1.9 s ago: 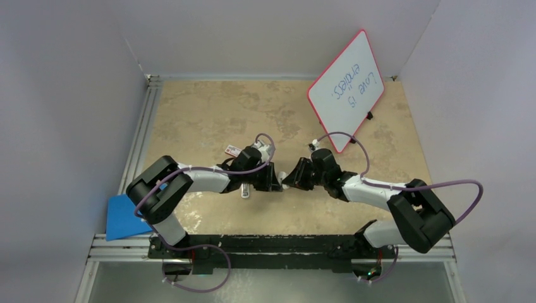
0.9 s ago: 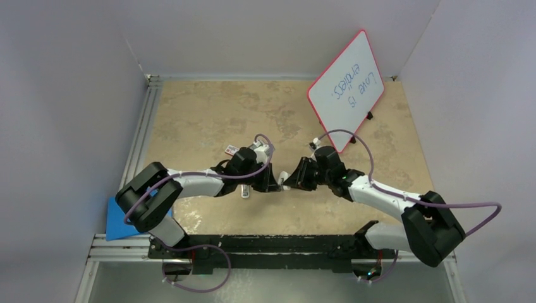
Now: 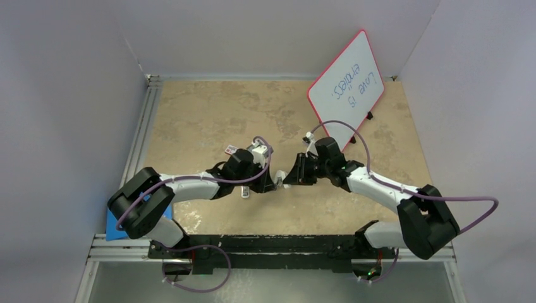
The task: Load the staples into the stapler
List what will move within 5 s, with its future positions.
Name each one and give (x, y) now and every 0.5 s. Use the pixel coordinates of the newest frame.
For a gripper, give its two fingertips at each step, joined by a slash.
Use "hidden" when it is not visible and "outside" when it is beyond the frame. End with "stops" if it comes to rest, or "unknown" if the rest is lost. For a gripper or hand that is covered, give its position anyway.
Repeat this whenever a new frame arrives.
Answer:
small white stapler: (281, 179) (283, 174) (283, 174) (284, 177) (284, 178) (285, 182) (286, 180) (286, 178) (286, 180) (290, 178) (299, 172)
robot's left gripper: (274, 187)/(275, 188) (280, 183)/(281, 183) (280, 183)/(281, 183) (277, 185)/(278, 186) (277, 187)/(279, 187) (275, 192)/(276, 193) (277, 192)/(279, 192) (281, 189)/(282, 189) (283, 190)/(284, 189) (279, 190)/(285, 189) (270, 175)/(280, 175)
robot's right gripper: (285, 181)/(288, 182) (280, 177)/(289, 179) (283, 177)/(286, 178) (286, 180)/(289, 181) (289, 178)/(292, 180) (291, 175)/(295, 177) (291, 172)/(302, 176) (288, 169)/(300, 175) (285, 175)/(292, 179) (287, 175)/(292, 177) (297, 168)/(303, 169)

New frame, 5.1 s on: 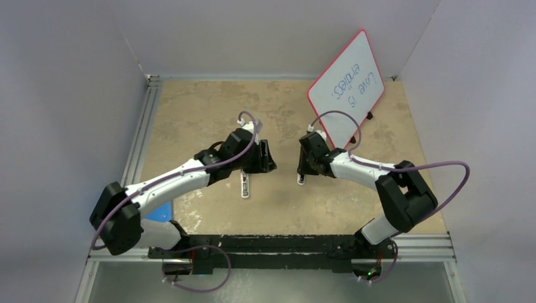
robot's left gripper: (265, 166)/(275, 167) (243, 158)/(256, 158) (237, 159)/(251, 159) (230, 164)/(243, 162) (223, 162)/(237, 159) (225, 162)/(239, 160) stops
robot's right gripper: (300, 169)/(305, 170) (298, 171)/(310, 171) (298, 155)/(305, 155) (259, 137)/(265, 136) (255, 144)/(258, 142) (256, 146)/(260, 144) (254, 147)/(262, 143) (254, 145)/(258, 144) (256, 145)/(257, 144) (253, 137)/(254, 137) (255, 140)/(256, 140)

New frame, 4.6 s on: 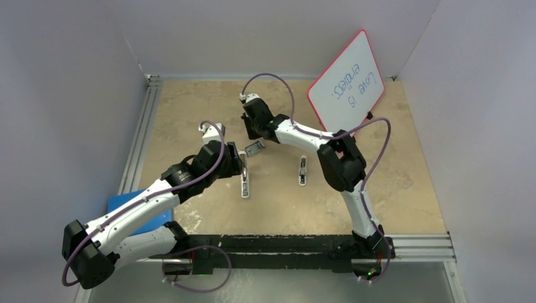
robot's right gripper: (250, 134)/(251, 133) (258, 143)/(259, 142) (265, 154)/(268, 153) (259, 149)/(265, 147) (256, 153)/(259, 151) (256, 155)/(261, 152) stops

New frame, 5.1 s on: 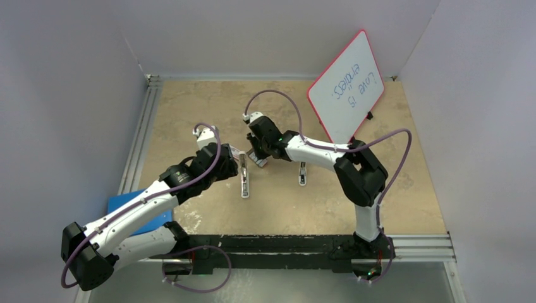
robot's right gripper: (256, 153)/(260, 151) (269, 167)/(272, 165) (269, 186)/(272, 183) (266, 181)/(274, 179) (267, 184)/(277, 184) (272, 187)/(279, 187) (274, 188)/(277, 188) (270, 188)/(277, 187) (272, 186)/(275, 185) stops

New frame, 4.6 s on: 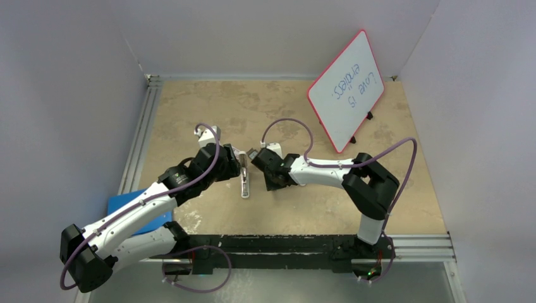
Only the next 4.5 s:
robot's left gripper: (226, 167)/(239, 165) (225, 171)/(238, 168) (221, 171)/(234, 168) (208, 162)/(222, 158) (191, 161)/(204, 156) stops
robot's right gripper: (272, 186)/(276, 185) (275, 182)/(277, 181) (267, 166)/(269, 166) (241, 175)/(243, 175) stops

